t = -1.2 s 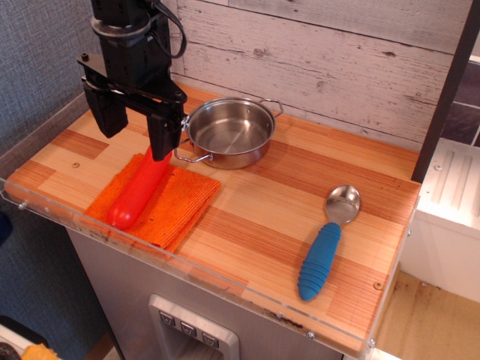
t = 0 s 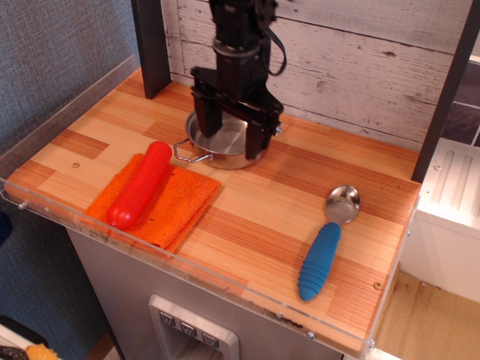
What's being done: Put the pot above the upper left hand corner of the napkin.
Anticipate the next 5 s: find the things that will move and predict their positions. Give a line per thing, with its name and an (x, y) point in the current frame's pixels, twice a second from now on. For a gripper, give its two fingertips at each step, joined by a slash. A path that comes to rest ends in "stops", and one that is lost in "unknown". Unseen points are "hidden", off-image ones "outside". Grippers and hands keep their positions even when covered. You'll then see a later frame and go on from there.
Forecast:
small steel pot: (230, 133) (230, 133) (228, 130) (221, 122) (186, 97) (140, 90) (112, 106) (89, 120) (93, 127) stops
black robot gripper: (211, 134)/(253, 156) (243, 144)/(276, 161) (252, 149)/(269, 160) (249, 136)/(259, 143) (217, 103)/(228, 110) (172, 96)/(183, 102) (143, 114)/(153, 120) (119, 131)/(130, 136) (120, 133)/(135, 139) (103, 102)/(135, 110) (81, 78)/(126, 89)

